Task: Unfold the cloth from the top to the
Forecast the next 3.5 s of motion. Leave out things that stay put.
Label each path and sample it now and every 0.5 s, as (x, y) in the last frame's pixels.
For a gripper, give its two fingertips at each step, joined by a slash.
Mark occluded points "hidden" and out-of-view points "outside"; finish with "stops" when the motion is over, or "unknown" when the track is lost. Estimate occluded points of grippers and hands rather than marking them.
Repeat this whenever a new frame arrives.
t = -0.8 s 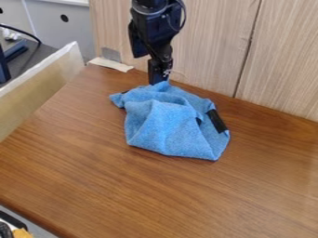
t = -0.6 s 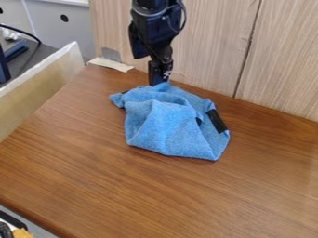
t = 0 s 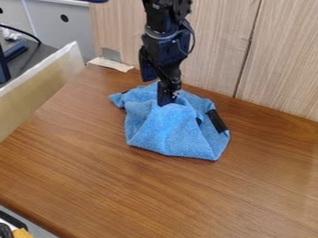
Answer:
blue cloth: (172, 122) (172, 122) (172, 121) (172, 122) (172, 123) (171, 133) (169, 143) (167, 151)
black robot gripper: (165, 105)/(148, 80) (164, 115)/(151, 95) (158, 111)/(154, 104) (157, 120)/(153, 113) (156, 129)/(152, 123) (151, 153)/(147, 147) (146, 178)/(142, 171) (142, 197)/(139, 190)

